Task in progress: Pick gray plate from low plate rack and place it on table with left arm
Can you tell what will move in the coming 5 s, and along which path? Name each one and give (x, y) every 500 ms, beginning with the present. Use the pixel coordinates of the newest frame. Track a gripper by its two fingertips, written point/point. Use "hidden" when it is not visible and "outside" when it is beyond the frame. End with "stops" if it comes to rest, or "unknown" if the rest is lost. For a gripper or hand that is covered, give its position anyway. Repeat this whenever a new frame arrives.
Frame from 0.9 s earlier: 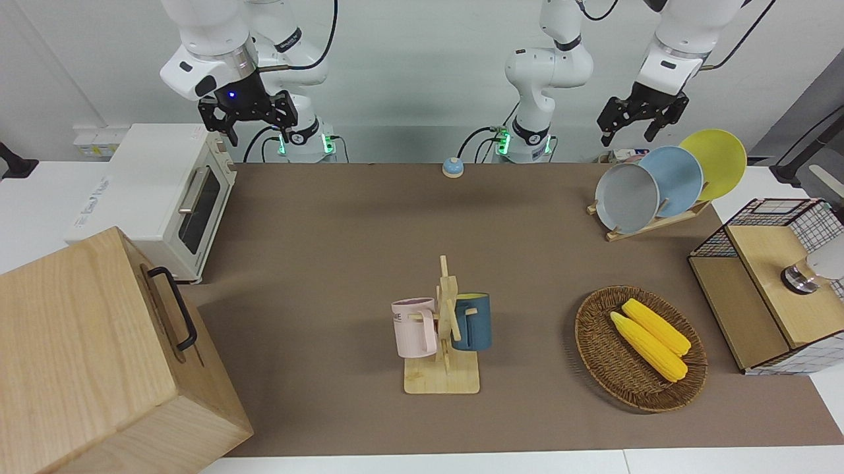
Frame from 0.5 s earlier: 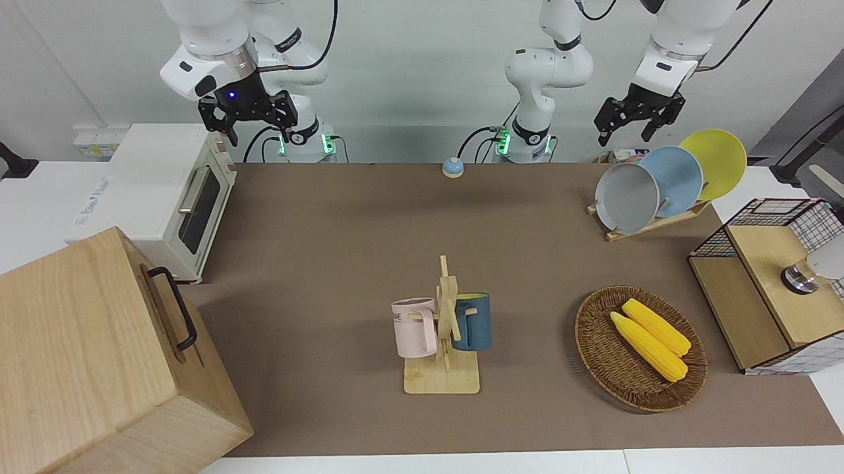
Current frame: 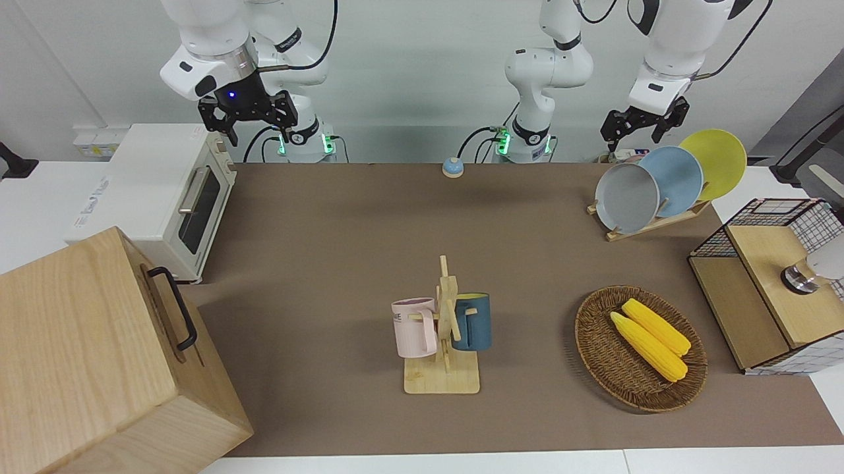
gray plate: (626, 198) (626, 198) (626, 198) (626, 198) (626, 198) (627, 197) (628, 197) (630, 194) (634, 185) (628, 182) (581, 194)
right gripper: (612, 151)/(655, 142) (619, 157)/(662, 147) (624, 164)/(668, 152) (627, 170)/(670, 157) (632, 177)/(672, 165) (635, 186)/(670, 176) (645, 185)/(663, 182) (653, 181)/(660, 183) (658, 170)/(665, 173) (653, 165)/(659, 169) (607, 182)/(612, 186)

